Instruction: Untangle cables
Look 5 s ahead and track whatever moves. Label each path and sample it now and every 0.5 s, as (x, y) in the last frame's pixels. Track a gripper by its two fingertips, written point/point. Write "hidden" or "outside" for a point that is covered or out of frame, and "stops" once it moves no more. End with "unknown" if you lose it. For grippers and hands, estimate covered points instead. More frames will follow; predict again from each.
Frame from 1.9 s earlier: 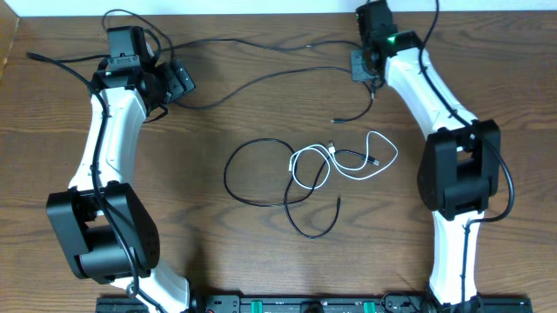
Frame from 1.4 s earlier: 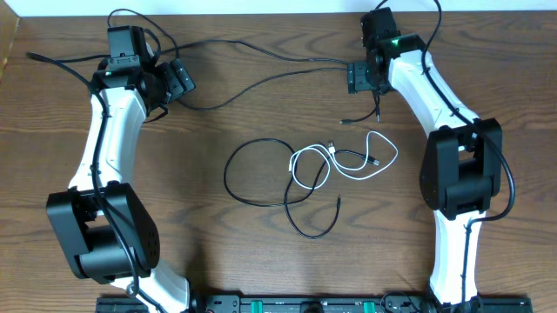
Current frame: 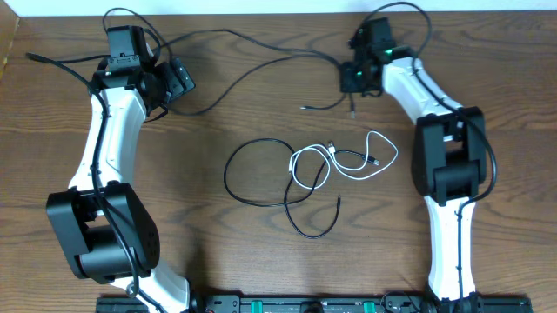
long black cable: (228, 63) (212, 63) (206, 63) (206, 63) (206, 63) (204, 54) stops
robot's left gripper: (153, 98)/(187, 79) (155, 102)/(187, 81) (138, 101)/(166, 76) (133, 127)/(155, 101) (143, 114)/(147, 110) (153, 59)/(154, 58) (155, 60)/(170, 36) (130, 60)/(156, 37) (118, 62)/(149, 38) stops
robot's right gripper: (341, 83)/(341, 83) (324, 58)/(328, 58) (327, 75)/(363, 75) (308, 90)/(344, 88) (307, 92)/(343, 89) (308, 96)/(344, 93) (308, 96)/(344, 93) (308, 95)/(344, 92) (324, 83)/(361, 84) (318, 74)/(351, 69) (320, 74)/(344, 70)

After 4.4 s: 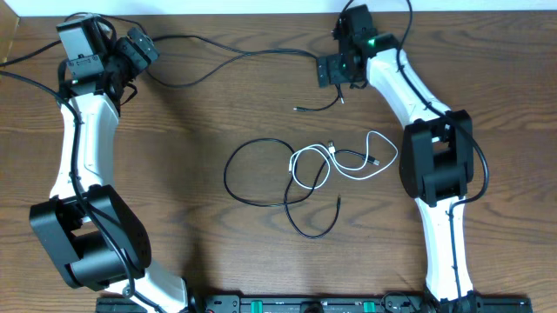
long black cable: (204, 55) (204, 55) (208, 56) (223, 59) (246, 61) (245, 62) (245, 63) (244, 63) (249, 64) (260, 65) (264, 67)
robot's right gripper: (321, 75)/(357, 71) (320, 75)/(345, 71) (330, 77)/(330, 77) (354, 57)/(354, 57) (375, 50)/(375, 50) (370, 89)/(372, 89) (369, 86)/(389, 87) (374, 90)/(374, 90) (380, 85)/(380, 85) (390, 65)/(390, 65) (390, 82)/(394, 83)

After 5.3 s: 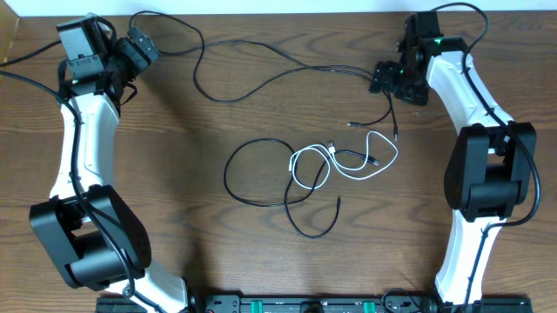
robot's left gripper: (119, 65)/(150, 41) (118, 62)/(150, 39) (123, 61)/(153, 37) (113, 3)/outside (170, 39)/(209, 33) (194, 87)/(222, 81) (198, 99)/(219, 93) (211, 85)/(213, 84) (219, 60)/(231, 45) (191, 82)/(215, 58) (148, 93)/(179, 70)
robot's right gripper: (371, 88)/(402, 98) (392, 80)/(427, 94) (417, 80)/(452, 97) (417, 80)/(452, 97) (417, 80)/(452, 97) (417, 80)/(452, 97) (417, 80)/(452, 97) (417, 80)/(452, 97) (417, 80)/(452, 97) (413, 73)/(445, 93) (375, 95)/(413, 100)

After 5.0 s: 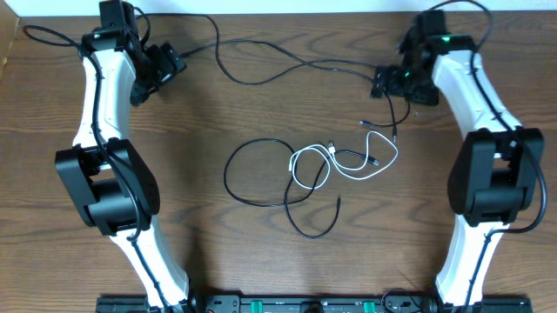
long black cable: (271, 67) (271, 67) (271, 67) (268, 67) (261, 67) (256, 63) (259, 65) (259, 66) (258, 66) (253, 68) (253, 61)
robot's right gripper: (375, 95)/(413, 100) (386, 101)/(423, 107) (387, 97)/(414, 98) (384, 98)/(399, 96) (382, 103)/(382, 103) (364, 74)/(364, 74) (388, 88)/(388, 88) (377, 88)/(392, 90) (378, 92)/(382, 92) (374, 101)/(374, 101) (365, 66)/(365, 66)

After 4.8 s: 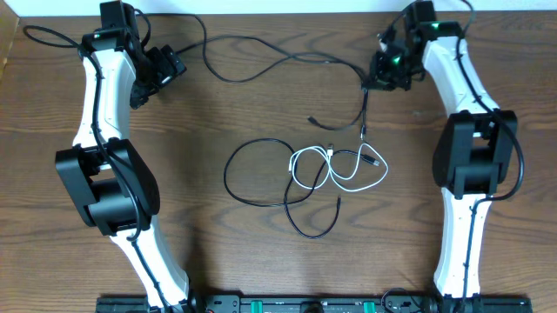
long black cable: (246, 65) (263, 55) (282, 47) (303, 42) (318, 53) (331, 66) (336, 71) (336, 71) (336, 71) (323, 70) (260, 64)
robot's left gripper: (148, 96)/(179, 72) (151, 97)/(182, 74) (151, 97)/(183, 74) (151, 97)/(183, 74) (152, 98)/(183, 73) (159, 98)/(184, 68) (179, 57)/(212, 38) (182, 35)/(214, 20) (195, 53)/(209, 47) (198, 52)/(207, 48) (183, 49)/(184, 49)
robot's right gripper: (363, 82)/(363, 82) (368, 58)/(368, 58) (431, 16)/(431, 16) (410, 2)/(410, 2) (440, 23)/(440, 23) (436, 52)/(468, 74) (422, 57)/(458, 77) (398, 66)/(438, 78) (397, 69)/(437, 80) stops

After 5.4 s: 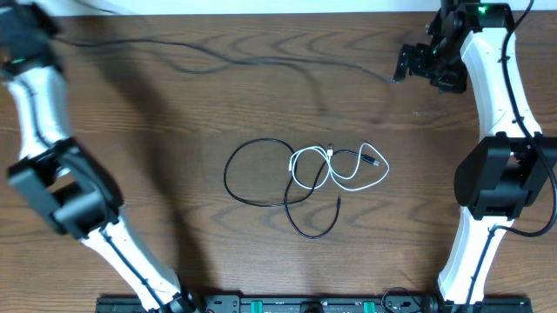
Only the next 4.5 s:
long black cable: (209, 59) (175, 67) (160, 70) stops
robot's left gripper: (18, 13)/(21, 11) outside/(13, 20) (88, 73)/(121, 53) (215, 82)/(216, 82) (243, 95)/(244, 95) (255, 101)/(256, 101) (278, 76)/(279, 76) (268, 70)/(269, 69) (202, 117)/(237, 101) (172, 124)/(206, 103)
robot's right gripper: (396, 77)/(436, 88) (382, 78)/(422, 87) (365, 81)/(405, 86) (347, 84)/(387, 86) (340, 86)/(380, 88) (340, 89)/(380, 90) (341, 91)/(381, 92) (342, 94)/(382, 95) (331, 100)/(369, 102) (300, 127)/(339, 121)

